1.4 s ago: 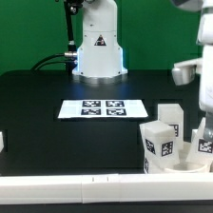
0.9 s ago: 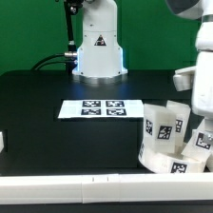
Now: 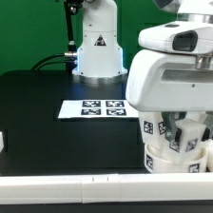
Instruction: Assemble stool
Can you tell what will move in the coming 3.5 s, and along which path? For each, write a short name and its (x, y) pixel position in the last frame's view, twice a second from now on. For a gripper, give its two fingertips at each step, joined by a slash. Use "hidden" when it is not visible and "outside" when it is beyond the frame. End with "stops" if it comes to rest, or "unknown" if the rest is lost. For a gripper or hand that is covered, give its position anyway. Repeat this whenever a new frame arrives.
round white stool seat: (176, 160) (176, 160) (176, 160) (177, 161) (179, 163) (180, 165) stops
white stool leg: (154, 128) (153, 128) (153, 128) (156, 134) (159, 140) (161, 144) (156, 141) (158, 141)
white stool leg: (193, 124) (194, 124) (194, 124) (187, 126) (180, 127) (175, 127) (180, 127) (179, 129)
white stool leg: (185, 141) (185, 142) (185, 142) (192, 143) (199, 144) (204, 144) stops
gripper: (179, 141)/(199, 139) (164, 140)/(208, 141) (167, 140)/(204, 141) (174, 140)/(196, 141) (151, 145)/(172, 149) (147, 143)/(158, 151) (145, 138)/(150, 147) (144, 109)/(156, 121)

